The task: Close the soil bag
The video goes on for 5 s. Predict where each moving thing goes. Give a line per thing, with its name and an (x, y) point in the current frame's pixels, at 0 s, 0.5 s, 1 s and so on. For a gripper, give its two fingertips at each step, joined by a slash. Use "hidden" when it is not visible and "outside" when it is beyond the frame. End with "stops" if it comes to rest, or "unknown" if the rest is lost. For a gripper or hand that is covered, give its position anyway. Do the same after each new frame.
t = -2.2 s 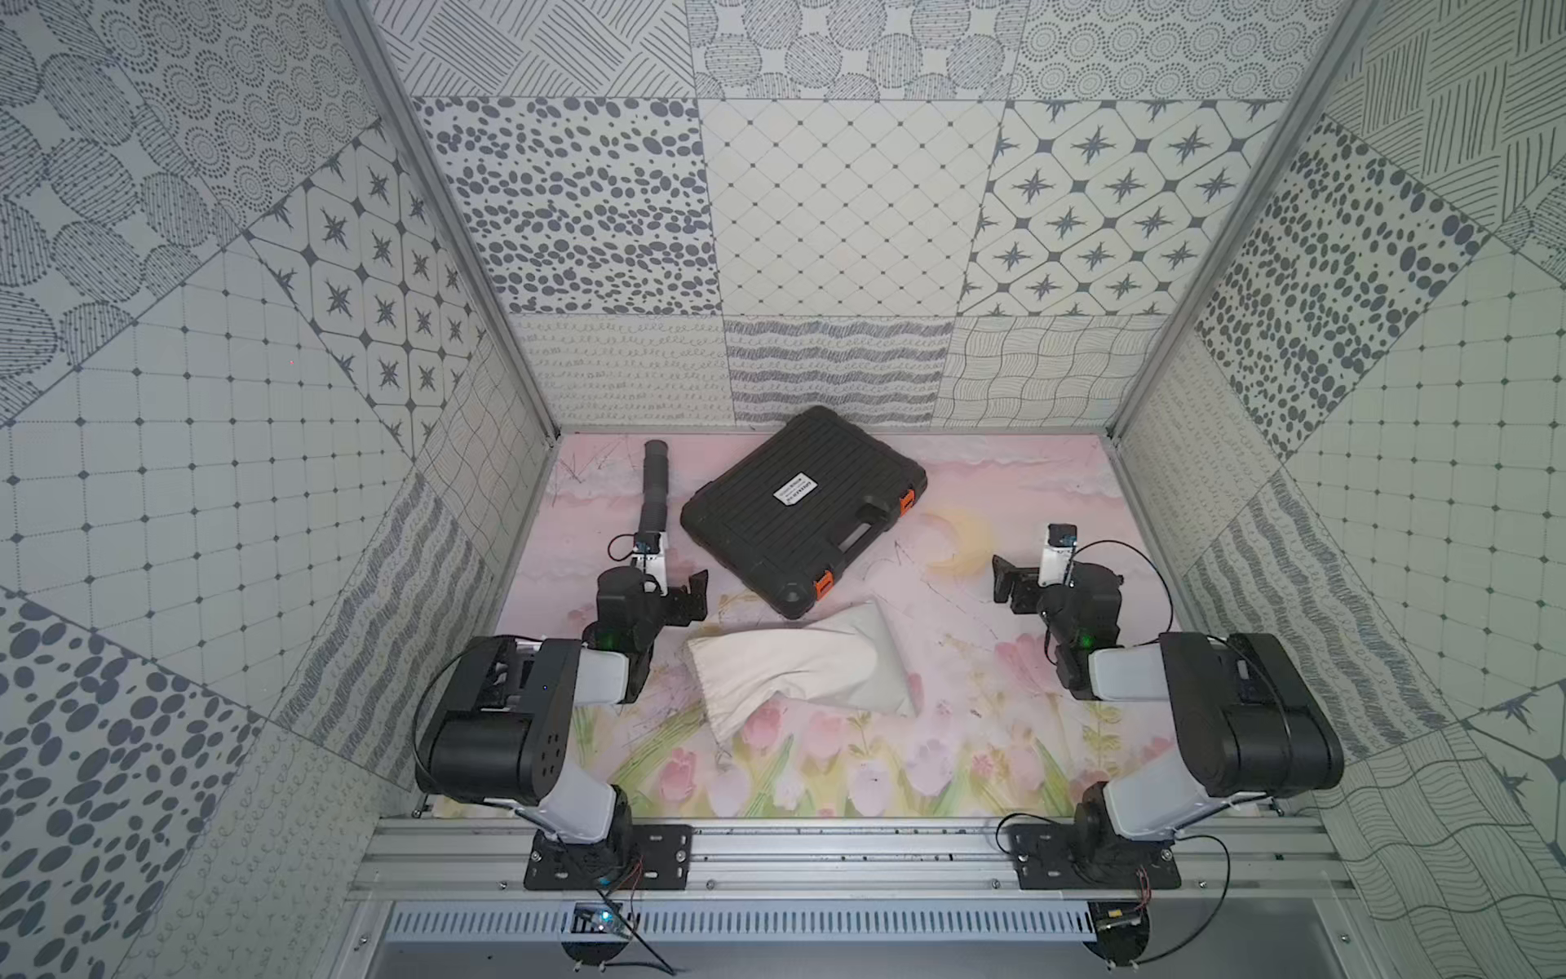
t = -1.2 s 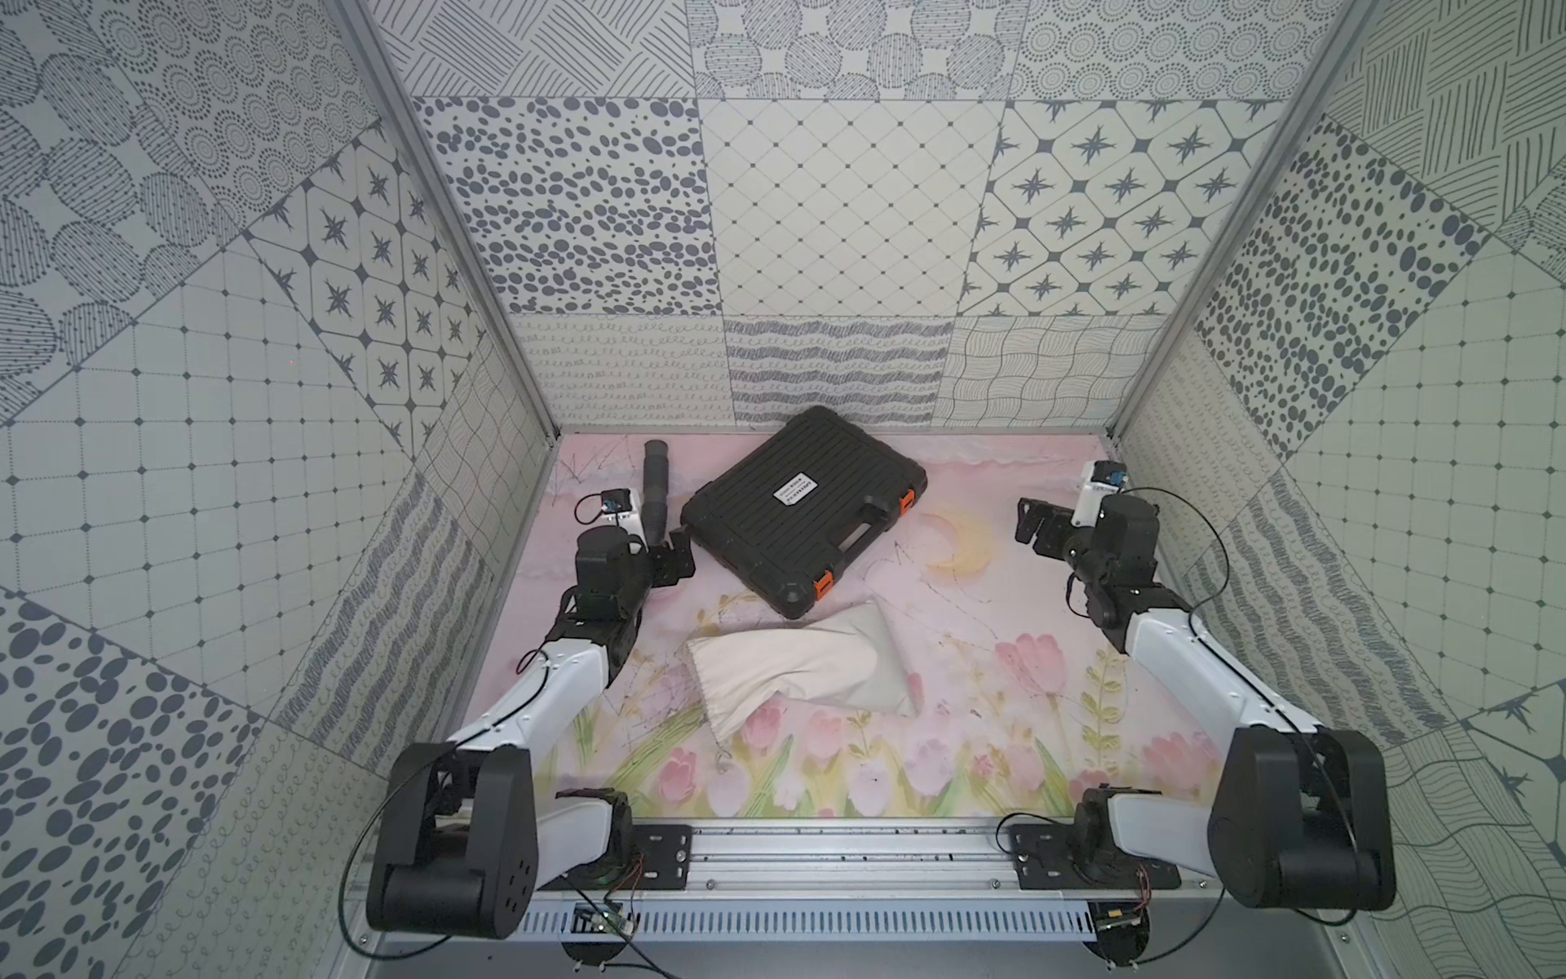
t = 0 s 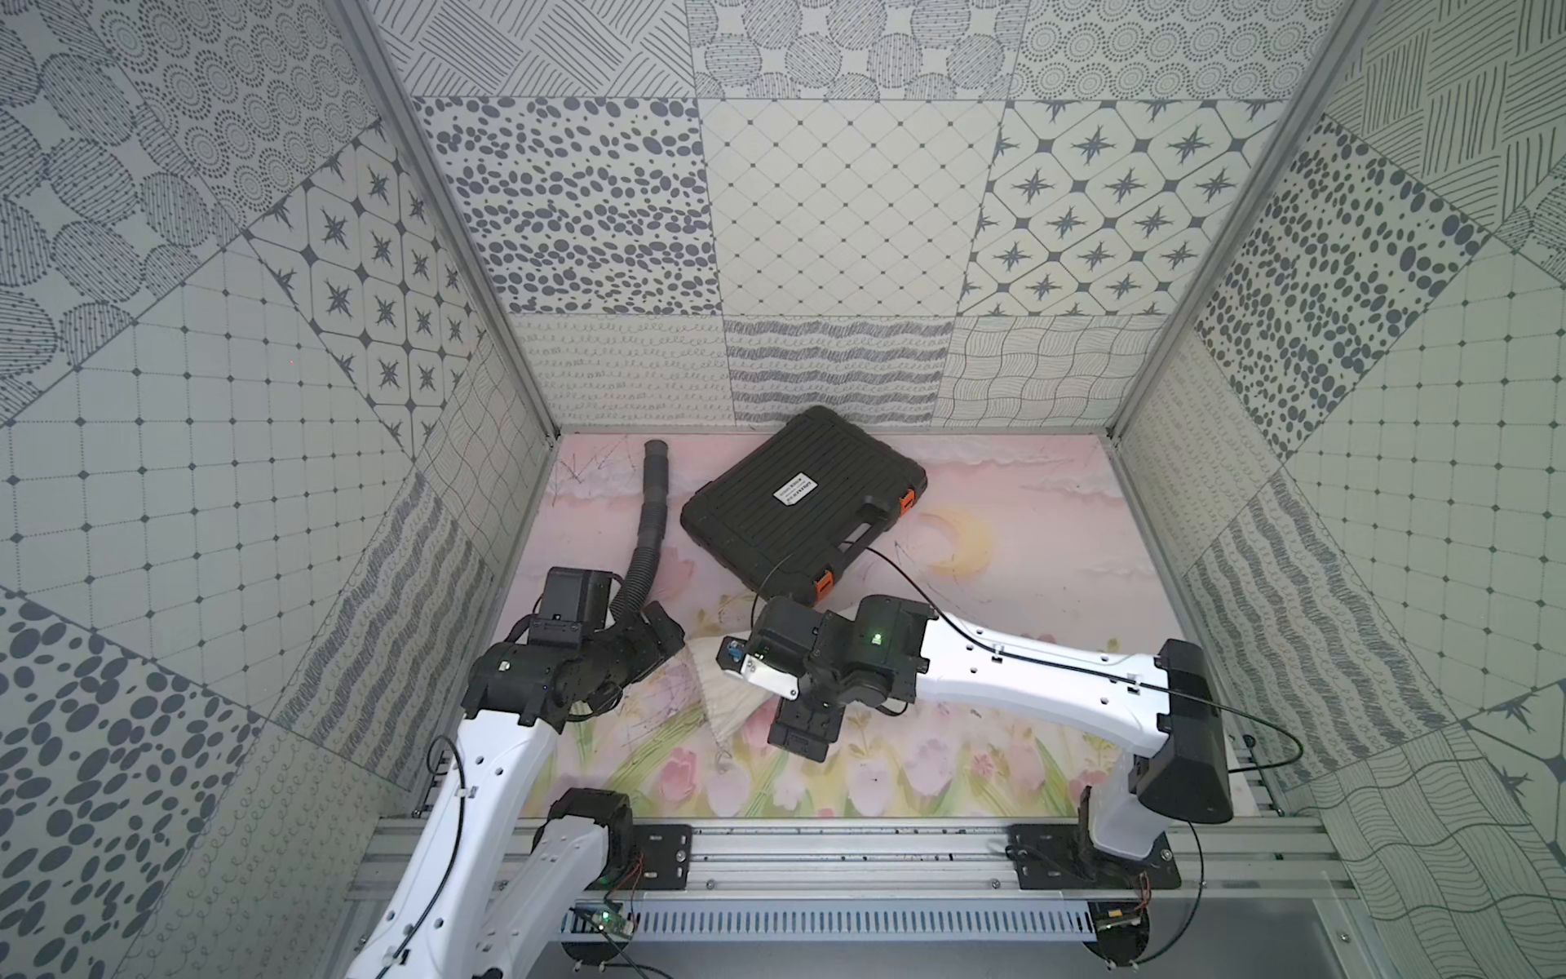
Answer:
cream cloth drawstring bag: (803, 666) (803, 666) (803, 666) (822, 645) (851, 611) (858, 607) (865, 614) stops
robot's left gripper: (628, 675)/(680, 632) (627, 693)/(678, 647) (626, 697)/(678, 650) (630, 694)/(681, 647) (661, 626)/(706, 586) (725, 557)/(760, 528) (783, 517)/(811, 497) (797, 536)/(826, 522) (789, 558)/(820, 545) (781, 559)/(816, 547) (792, 541)/(820, 532)
robot's right gripper: (783, 741)/(804, 669) (754, 733)/(761, 667) (750, 715)/(751, 676) (765, 684)/(766, 680) (849, 585)/(851, 582) (848, 593)/(850, 590) (855, 602)/(857, 599) (866, 607)/(867, 604) (870, 606)/(871, 604) stops

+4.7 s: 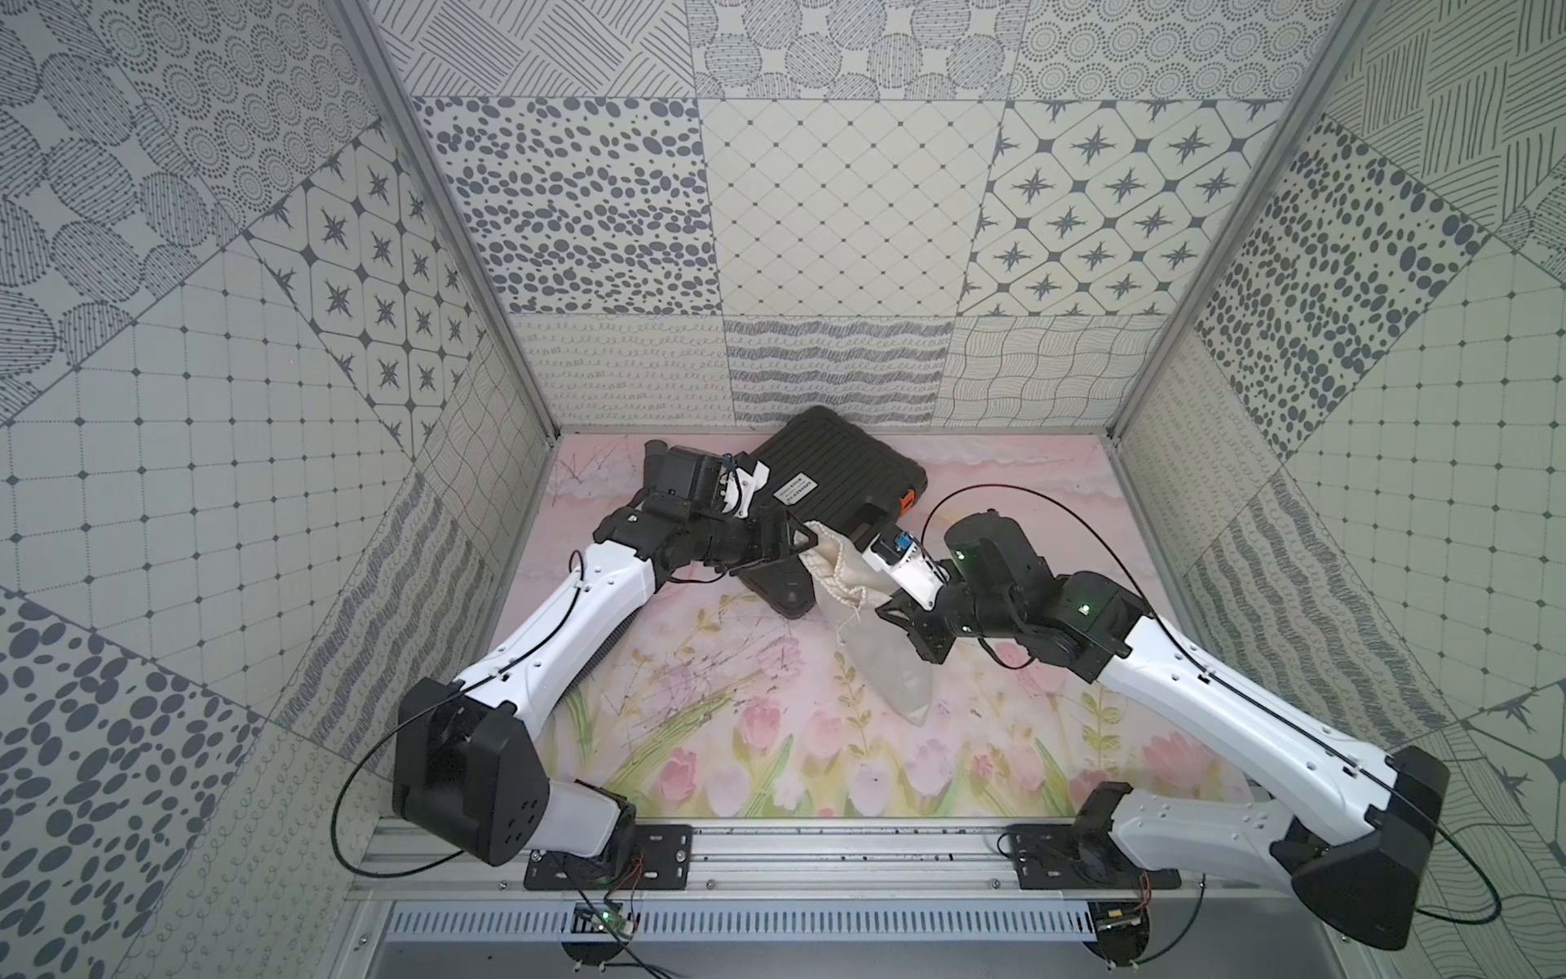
cream cloth drawstring bag: (876, 622) (876, 619) (871, 595) (875, 595) (891, 595) (891, 595) (885, 597) (891, 591) (887, 582) (877, 587) (878, 569)
robot's left gripper: (781, 553)/(817, 541) (809, 537)/(809, 537) (807, 525)/(808, 525) (837, 527)/(839, 527) (856, 525)/(857, 525) (860, 526)/(861, 525) (856, 523)/(857, 522) (855, 524)/(857, 524) (841, 529)/(842, 528) (846, 525)/(847, 525) (834, 551)/(835, 551)
robot's right gripper: (878, 613)/(880, 610) (884, 606)/(886, 603) (905, 579)/(907, 577) (901, 600)/(936, 577) (906, 538)/(955, 521) (877, 538)/(930, 521) (902, 546)/(954, 524) (959, 554)/(962, 553) (943, 517)/(946, 516) (927, 509)/(929, 508) (915, 520)/(917, 520)

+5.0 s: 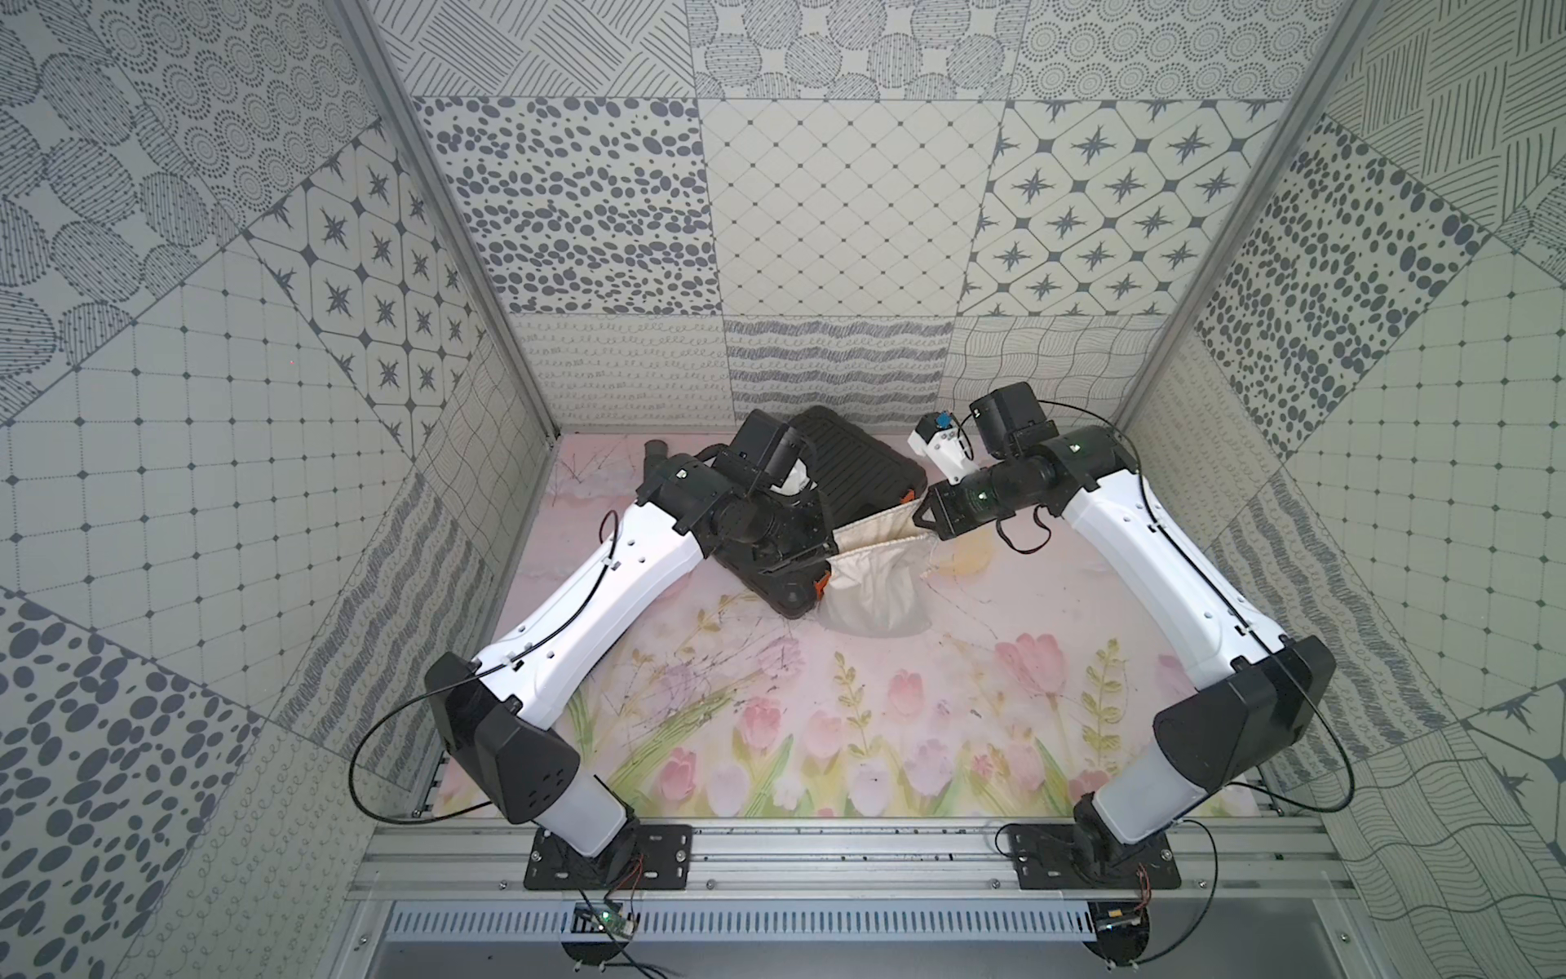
robot's left gripper: (834, 552)/(836, 552) (845, 510)/(846, 510) (846, 511)/(847, 510) (838, 524)/(839, 523) (837, 525)/(839, 524) (837, 525)/(839, 524) (837, 524)/(838, 524) (821, 517)/(822, 516) (809, 539)/(813, 537) (800, 520)/(850, 505) (894, 496)/(936, 526)
robot's right gripper: (916, 521)/(918, 520) (907, 513)/(941, 504) (927, 532)/(967, 516) (911, 550)/(949, 528) (917, 550)/(935, 539) (940, 533)/(942, 531) (951, 520)/(953, 518) (967, 510)/(969, 508) (971, 496)/(973, 495) (962, 481)/(965, 480) (959, 475)/(962, 473)

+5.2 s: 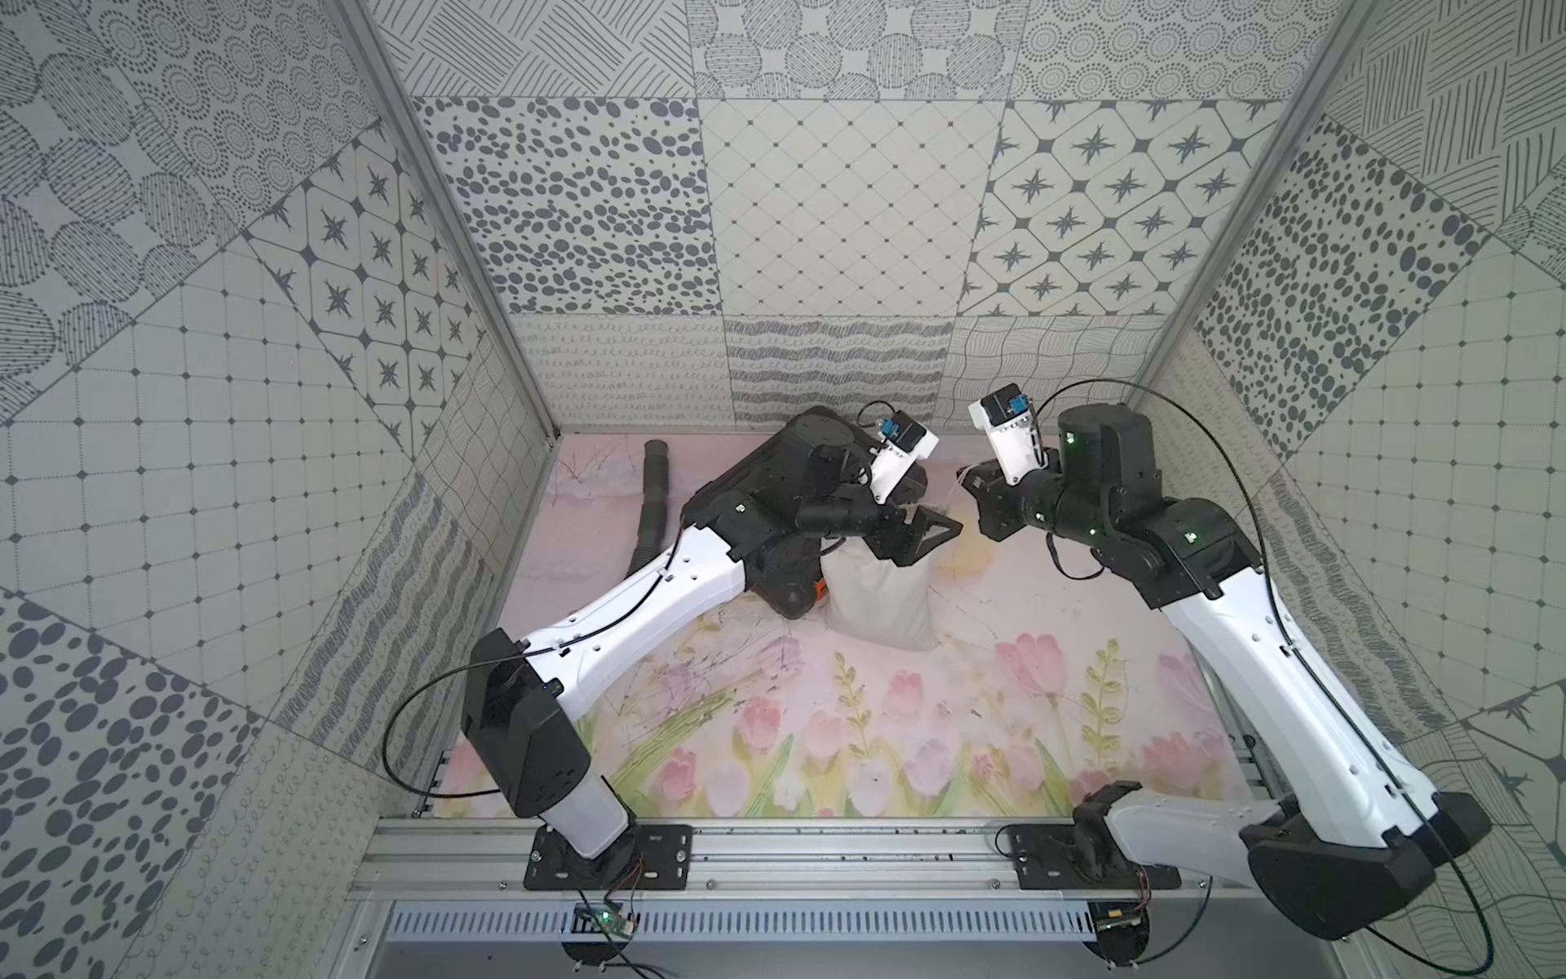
robot's left gripper: (925, 492)/(960, 528) (957, 488)/(969, 505) (962, 491)/(968, 501) (959, 497)/(961, 502) (950, 497)/(954, 503) (947, 499)/(949, 503) (939, 502)/(941, 506) (934, 505)/(937, 509) (923, 493)/(926, 499) (916, 496)/(919, 500) (911, 499)/(915, 506)
robot's right gripper: (958, 476)/(961, 475) (958, 477)/(961, 475) (961, 476)/(963, 475) (969, 466)/(971, 465) (978, 463)/(980, 462) (983, 459)/(985, 458) (980, 463)/(983, 463) (977, 463)/(980, 463) (980, 444)/(982, 443) (980, 448)/(983, 448) (988, 436)/(991, 435)

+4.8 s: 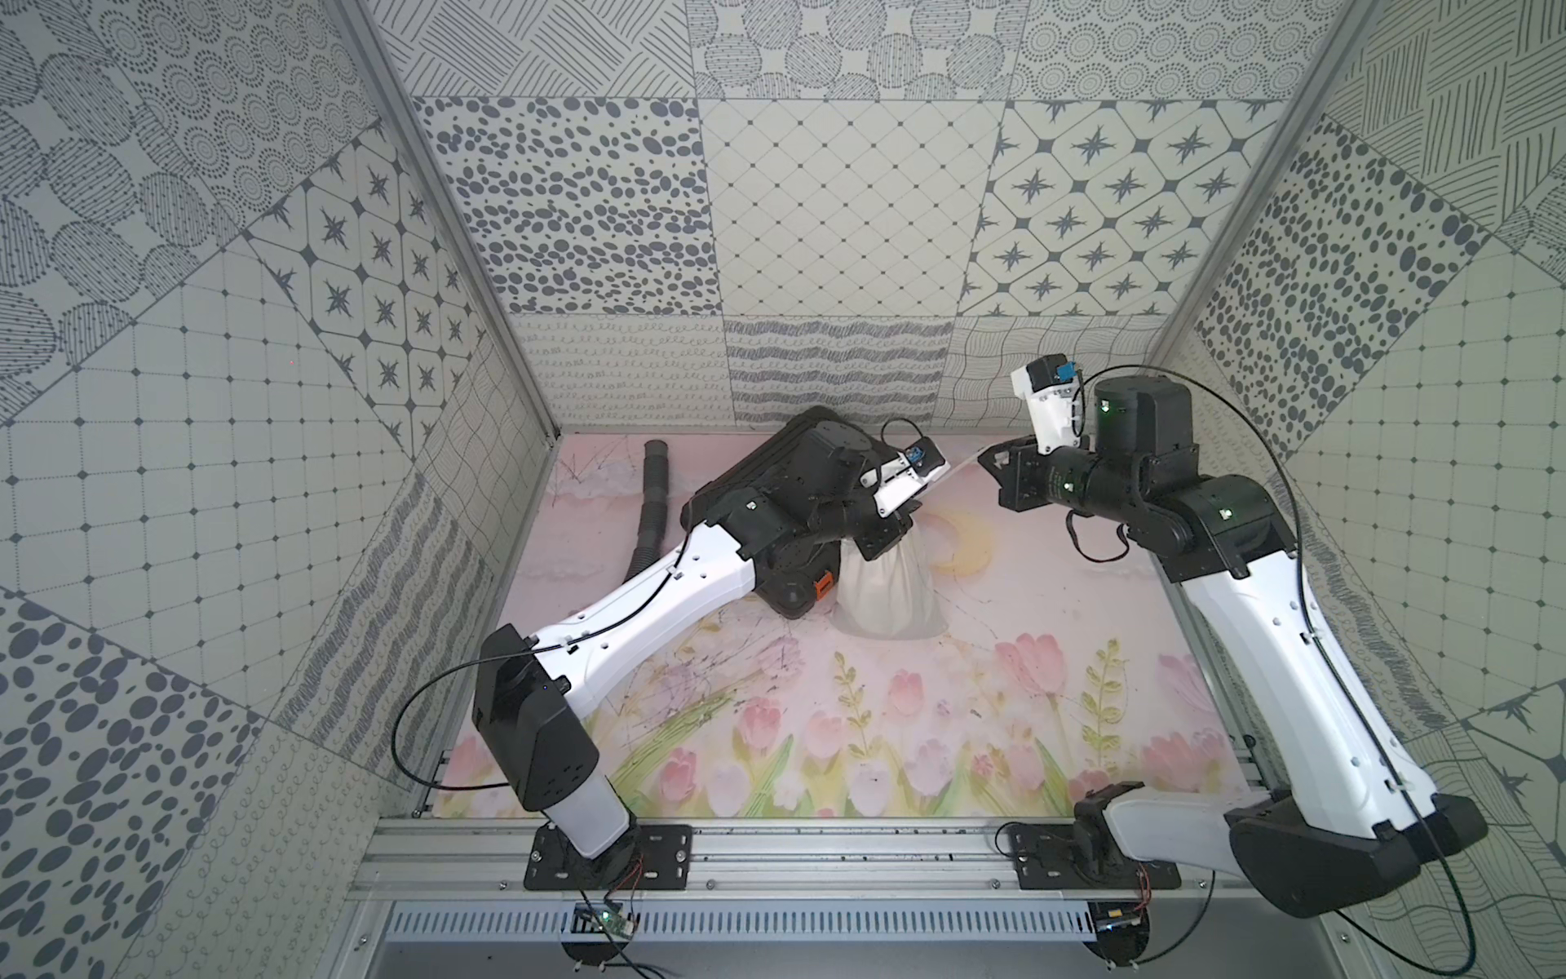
robot's left gripper: (913, 502)/(916, 506) (905, 495)/(908, 498) (894, 502)/(901, 512) (893, 501)/(896, 505) (883, 504)/(895, 522) (884, 484)/(918, 535) (920, 448)/(959, 501) (977, 468)/(980, 472) (971, 488)/(973, 490) (951, 485)/(952, 488) (931, 498)/(933, 500)
robot's right gripper: (983, 453)/(985, 453) (989, 428)/(991, 427) (989, 431)/(991, 430) (994, 426)/(996, 426) (980, 413)/(983, 413) (975, 406)/(978, 405) (972, 403)/(974, 402) (973, 395)/(976, 394) (972, 392)/(974, 392) (994, 395)/(997, 395) (997, 409)/(1000, 408)

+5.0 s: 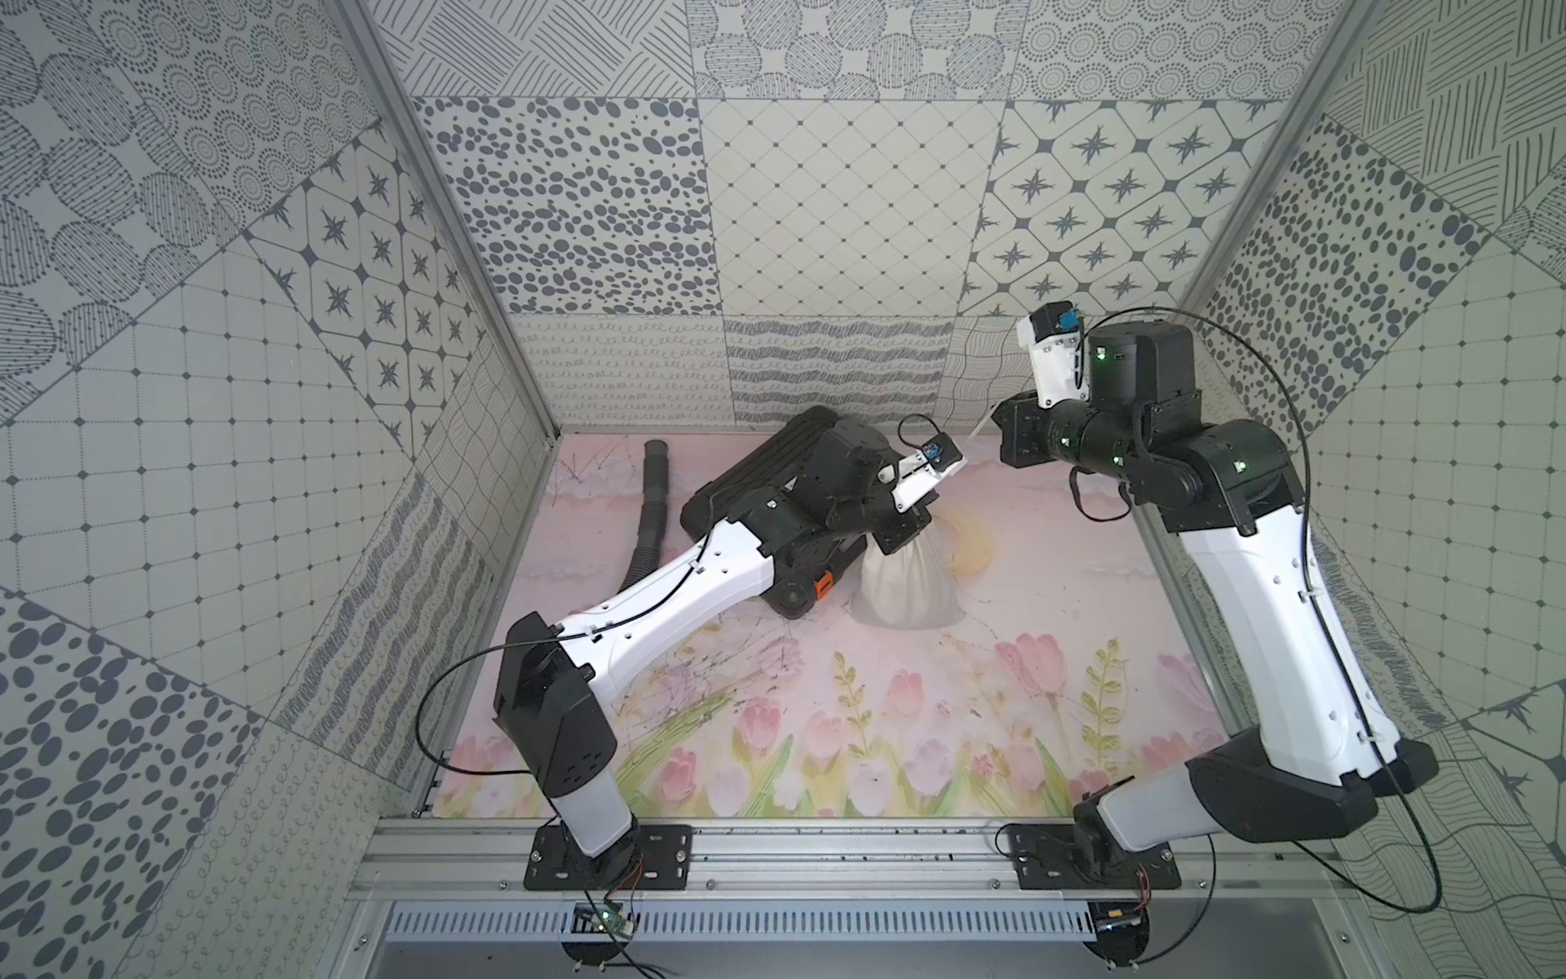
robot's left gripper: (931, 498)/(933, 500) (942, 487)/(945, 492) (934, 496)/(936, 500) (926, 506)/(929, 511) (921, 513)/(924, 518) (913, 511)/(916, 516) (910, 507)/(913, 512) (916, 510)/(920, 515) (910, 513)/(914, 518) (902, 524)/(905, 529) (899, 510)/(903, 515)

